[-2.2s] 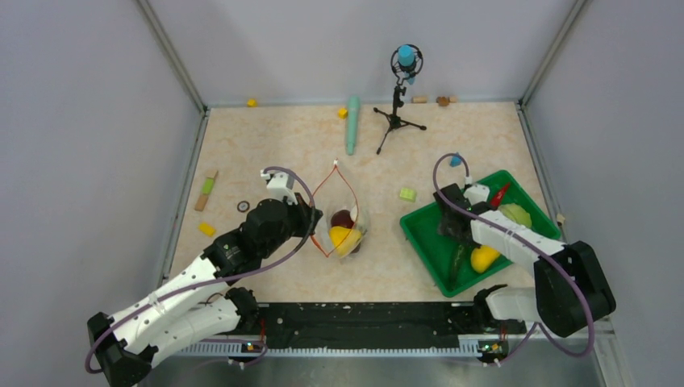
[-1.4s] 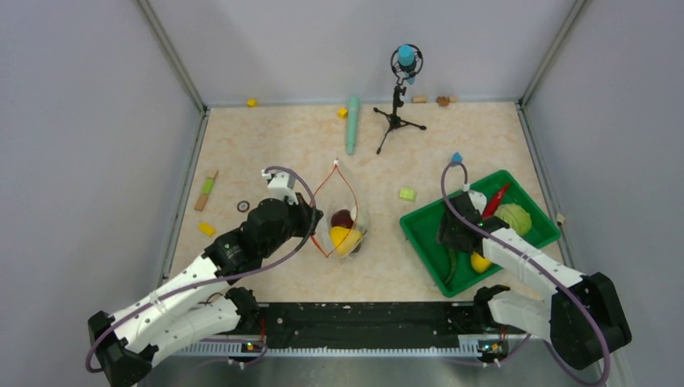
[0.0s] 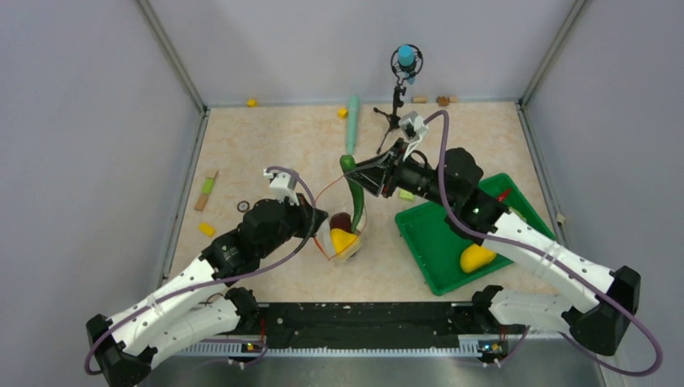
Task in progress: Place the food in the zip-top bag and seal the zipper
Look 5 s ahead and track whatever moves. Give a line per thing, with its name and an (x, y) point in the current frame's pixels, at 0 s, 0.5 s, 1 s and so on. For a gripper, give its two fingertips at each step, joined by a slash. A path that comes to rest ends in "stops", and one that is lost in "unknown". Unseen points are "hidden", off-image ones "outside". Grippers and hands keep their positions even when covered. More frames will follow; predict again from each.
long green cucumber: (355, 192) (347, 195) (348, 212) stops
oblong yellow mango: (479, 255) (479, 255) (479, 255) (479, 255) (479, 255) (479, 256) (478, 257) (469, 254) (462, 248) (455, 226) (419, 189)
robot's right gripper: (347, 171)/(350, 167) (338, 174)/(345, 169) (334, 188)/(355, 172) (382, 177)/(411, 173) (431, 187)/(463, 197) (457, 221)/(487, 238) (469, 238)/(498, 257) (449, 238)/(478, 254) (453, 245)/(470, 254) (447, 217)/(463, 225) (411, 183)/(424, 183)

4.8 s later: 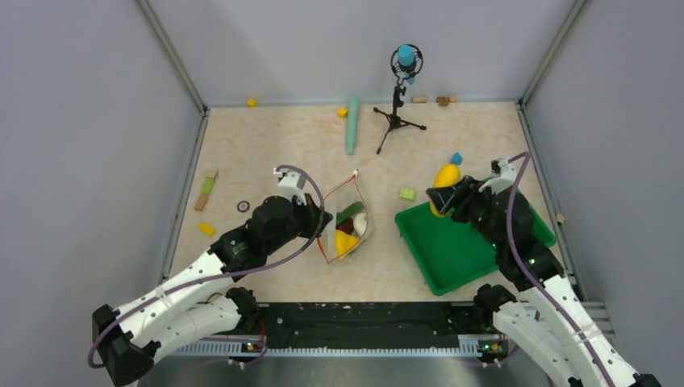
oblong yellow mango: (445, 189) (367, 187) (348, 192) (344, 209) (353, 227) (362, 237) stops
robot's right gripper: (430, 189)/(445, 192) (355, 197)/(364, 189) (328, 207)/(339, 197) (331, 204)/(344, 192) (327, 207)/(345, 190) (339, 204)/(361, 187) (415, 170)/(447, 177) (501, 187)/(530, 208) (501, 209)/(526, 227) (503, 209)/(522, 223) (499, 207)/(516, 220)

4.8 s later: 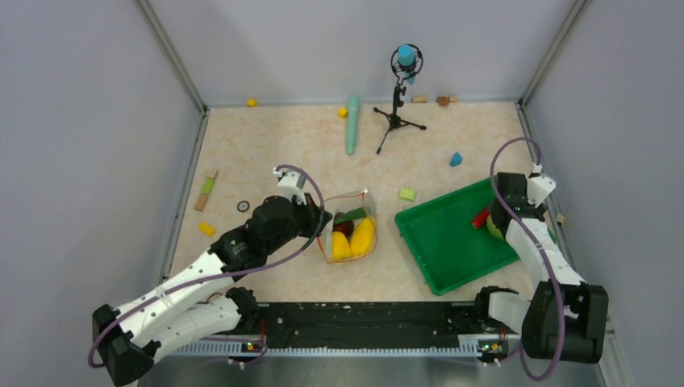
pale green cabbage: (504, 223) (486, 213) (435, 210) (368, 219) (351, 222) (354, 220) (351, 217) (344, 213) stops
robot's right gripper: (502, 211)/(519, 224) (491, 203)/(507, 214) (446, 187)/(458, 190) (366, 216)/(372, 207) (349, 213)/(359, 206) (350, 212)/(364, 204) (343, 210)/(360, 201) (324, 219)/(352, 199) (402, 164)/(438, 166) (465, 189)/(494, 205) (464, 213)/(489, 229)

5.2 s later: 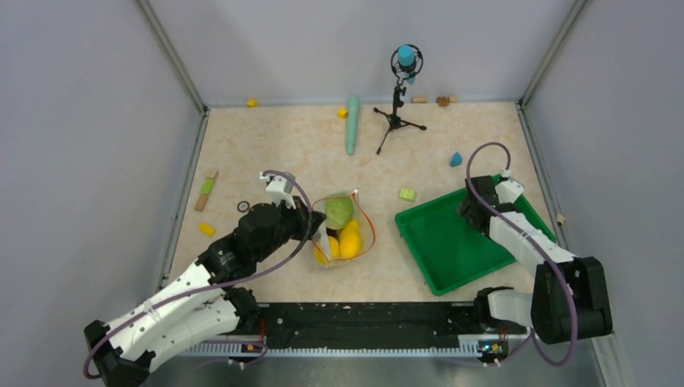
clear zip-top bag with orange zipper: (344, 229) (344, 229) (344, 229) (344, 229) (344, 229) (343, 229) (342, 229) (341, 229) (342, 228) (344, 226) (341, 197)
oblong yellow mango: (351, 238) (351, 238) (351, 238) (351, 238) (351, 238) (351, 238) (350, 238) (349, 239) (349, 240) (352, 240) (346, 214)
pale green cabbage: (339, 211) (339, 211) (339, 211) (339, 211) (340, 211) (341, 211) (341, 211) (340, 211) (340, 211) (342, 210) (347, 183)
red chili pepper: hidden (488, 211) (487, 209) (485, 207) (430, 212) (346, 222) (336, 206) (337, 222) (338, 227) (343, 229) (344, 204)
yellow pepper: (327, 249) (327, 249) (327, 249) (327, 249) (327, 249) (327, 249) (327, 249) (326, 249) (326, 248) (327, 246) (322, 208)
robot's left gripper: (324, 215)/(324, 215) (324, 215)/(324, 215) (324, 214)/(324, 214) (324, 214)/(324, 214) (326, 216)/(326, 216) (324, 214)/(324, 214) (324, 214)/(324, 214) (323, 214)/(323, 214) (323, 214)/(323, 214) (322, 207)/(322, 207) (339, 157)/(339, 157)
robot's right gripper: (468, 213)/(491, 230) (479, 209)/(497, 226) (483, 207)/(491, 214) (483, 208)/(489, 213) (424, 197)/(430, 197) (338, 227)/(342, 221) (323, 210)/(329, 205) (332, 222)/(340, 217) (328, 226)/(348, 213) (345, 217)/(375, 203) (417, 183)/(450, 187)

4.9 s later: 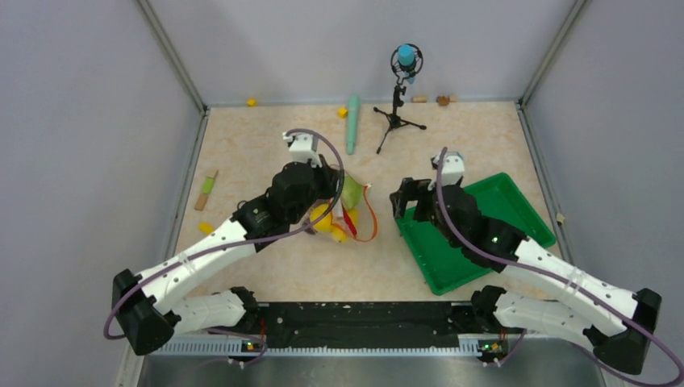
clear zip-top bag with orange zipper: (341, 207) (339, 175) (338, 175) (346, 197) (345, 196) (344, 196) (343, 198) (344, 200) (348, 207) (348, 202) (348, 193)
oblong yellow mango: (344, 224) (347, 191) (341, 189) (348, 213) (348, 212) (346, 212) (345, 216) (349, 223) (357, 233) (356, 227) (350, 216)
pale green cabbage: (345, 191) (349, 163) (350, 161) (362, 191) (363, 191) (362, 190) (361, 192) (363, 199) (367, 208) (369, 202) (370, 195)
red chili pepper: (346, 215) (339, 180) (339, 179) (341, 200) (339, 197) (338, 197) (338, 198) (340, 200) (345, 210) (344, 203) (339, 198)
yellow pepper: (322, 218) (323, 185) (320, 179) (328, 200) (331, 200) (331, 200) (328, 204) (325, 212) (330, 225) (328, 220) (326, 206)
robot's left gripper: (338, 172)/(338, 172) (326, 139)/(326, 139) (339, 139)/(339, 139) (350, 163)/(350, 163) (351, 162)/(351, 162) (350, 163)/(350, 163) (345, 168)/(345, 168) (330, 170)/(340, 175) (325, 150)/(342, 169) (363, 149)/(372, 169) (368, 172)/(376, 193)
robot's right gripper: (393, 194)/(425, 191) (475, 162)/(507, 178) (424, 162)/(455, 169) (394, 186)/(412, 166) (367, 199)/(371, 166) (357, 208)/(359, 177) (356, 186)/(357, 183) (360, 190)/(361, 188) (370, 196)/(370, 194) (371, 185)/(372, 184) (368, 178)/(368, 177)

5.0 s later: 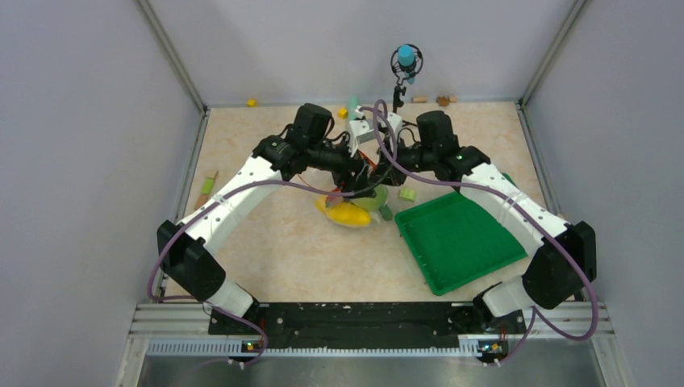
long green cucumber: (374, 208) (374, 218) (373, 222) stops
pale green cabbage: (370, 195) (371, 203) (374, 205) (375, 204) (375, 205) (376, 204) (376, 204) (376, 207) stops
robot's left gripper: (367, 173)/(375, 193) (362, 186)/(362, 186) (364, 186)/(364, 186) (364, 187)/(364, 187) (364, 186)/(364, 186) (365, 186)/(365, 186) (366, 187)/(366, 187) (362, 186)/(365, 190) (366, 155)/(377, 180) (374, 169)/(379, 188) (378, 177)/(381, 189)
robot's right gripper: (368, 178)/(368, 177) (374, 196)/(375, 190) (375, 200)/(378, 188) (376, 187)/(379, 178) (379, 181)/(379, 181) (380, 192)/(382, 185) (377, 186)/(379, 178) (377, 183)/(377, 183) (373, 195)/(373, 195) (373, 192)/(373, 192) (373, 190)/(373, 190)

